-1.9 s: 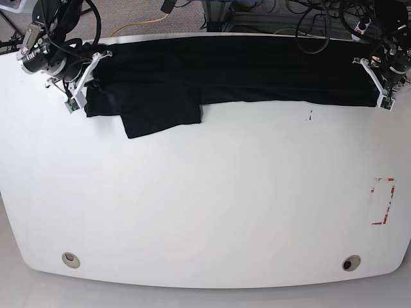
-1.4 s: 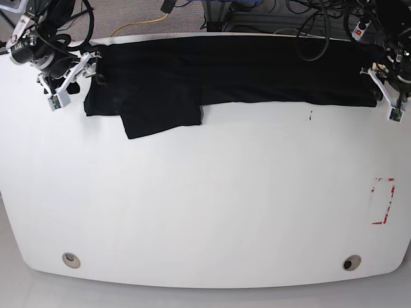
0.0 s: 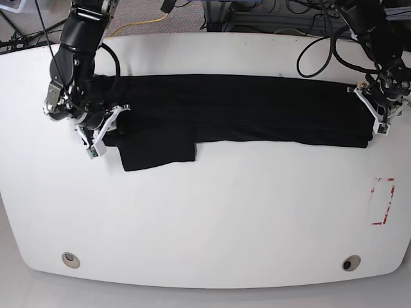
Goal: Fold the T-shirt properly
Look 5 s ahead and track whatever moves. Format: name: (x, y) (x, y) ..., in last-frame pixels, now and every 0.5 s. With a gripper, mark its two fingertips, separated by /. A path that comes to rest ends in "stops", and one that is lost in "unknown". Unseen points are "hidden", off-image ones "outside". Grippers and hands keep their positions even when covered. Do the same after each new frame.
robot's left gripper: (375, 105)/(359, 101) (374, 105)/(357, 102) (374, 105)/(357, 102) (373, 105)/(357, 102) (373, 105)/(357, 102) (373, 105)/(357, 102) (373, 105)/(357, 102) (374, 106)/(358, 103) (376, 108)/(359, 104) (379, 121)/(361, 117) (397, 120)/(375, 120)
robot's right gripper: (124, 127)/(119, 128) (115, 148)/(96, 151) (125, 162)/(105, 163) (141, 161)/(122, 162) (132, 160)/(132, 160) (105, 154)/(105, 155) (111, 124)/(111, 124) (95, 119)/(72, 123) (127, 116)/(108, 119) (140, 112)/(131, 114) (139, 113)/(131, 114)

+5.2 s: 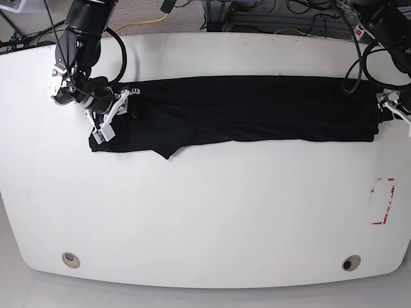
black T-shirt: (231, 111) (231, 111) (232, 112) (225, 114) (207, 115) (199, 116) stops
robot's left gripper: (396, 117)/(377, 120) (378, 114)/(360, 116) (369, 109)/(367, 109) (353, 127)/(350, 126) (287, 124)/(284, 123) (254, 126)/(251, 124) (242, 131)/(231, 123) (257, 142)/(246, 135) (268, 146)/(257, 141) (229, 138)/(220, 132) (228, 155)/(218, 146)

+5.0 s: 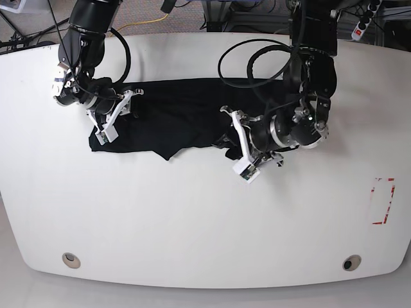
black T-shirt: (197, 116) (197, 116) (197, 116) (194, 117) (194, 117) (188, 118) (183, 119) (191, 128) (201, 132) (205, 132) (205, 131)
robot's left gripper: (228, 155)/(218, 146) (295, 134)/(285, 127) (288, 125)/(285, 123) (285, 126)/(282, 124) (285, 124)/(281, 123) (285, 124)/(282, 123) (274, 123)/(271, 122) (252, 129)/(249, 128) (241, 124)/(239, 123) stops
robot's right gripper: (141, 114)/(133, 116) (140, 116)/(131, 118) (139, 118)/(129, 120) (101, 135)/(77, 133) (108, 124)/(89, 118) (117, 121)/(102, 117) (99, 123)/(97, 122) (149, 134)/(147, 135) (200, 139)/(198, 140) (218, 143)/(217, 144) (232, 138)/(209, 149)

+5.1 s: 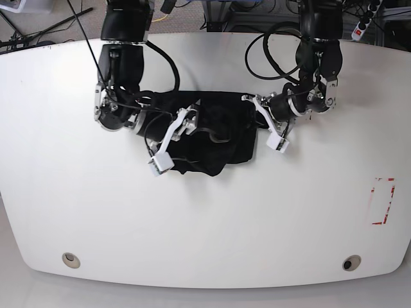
robot's left gripper: (244, 127)/(241, 126) (283, 136)/(280, 135) (307, 118)/(304, 117) (314, 120)/(311, 119) (315, 116)/(312, 115) (315, 117)/(312, 116) (315, 115)/(312, 114) (315, 120)/(312, 118) (316, 118)/(313, 117) (312, 122)/(309, 120) (247, 117)/(244, 114)
robot's right gripper: (225, 139)/(201, 153) (197, 120)/(180, 133) (228, 114)/(218, 122) (249, 121)/(238, 130) (224, 143)/(211, 152) (222, 144)/(202, 156) (272, 169)/(255, 180) (235, 157)/(223, 165) (254, 161)/(247, 164) (243, 187)/(236, 190) (176, 171)/(170, 174)

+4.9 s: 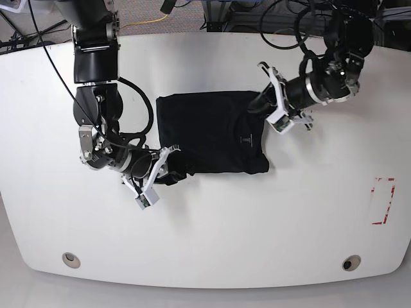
black T-shirt: (213, 132) (210, 134) (214, 139) (216, 141) (217, 140) (225, 137) (241, 136) (257, 137) (271, 141) (306, 150) (379, 126)
robot's left gripper: (258, 120)/(255, 117) (242, 114)/(239, 111) (265, 126)/(262, 124) (275, 158)/(271, 155) (245, 123)/(243, 120) (260, 145)/(257, 143) (286, 170)/(283, 167) (281, 178)/(275, 173) (264, 152)/(247, 144) (326, 156)/(309, 153) (396, 131)/(380, 128)
robot's right gripper: (182, 177)/(175, 180) (169, 163)/(163, 165) (169, 157)/(163, 160) (160, 170)/(153, 174) (160, 159)/(153, 162) (172, 130)/(165, 134) (205, 114)/(199, 119) (209, 120)/(202, 124) (184, 127)/(177, 131) (177, 132)/(170, 136) (175, 136)/(167, 141)

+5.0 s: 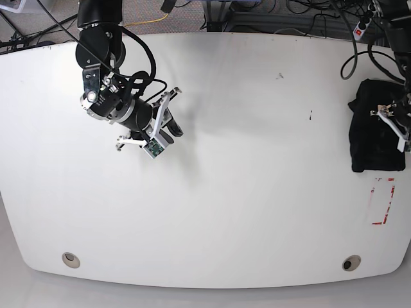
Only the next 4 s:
black T-shirt: (379, 126) (401, 110) stops
robot's left gripper: (396, 131)/(380, 128) outside/(406, 124) (401, 155)/(382, 150) (355, 116)/(333, 114) (326, 33)/(304, 30) outside outside outside (294, 9)/(279, 9)
robot's right gripper: (175, 136)/(167, 141) (173, 128)/(166, 134) (162, 137)/(155, 143) (133, 121)/(125, 124) (120, 58)/(112, 60) outside outside (156, 6)/(150, 6) (157, 16)/(150, 17)

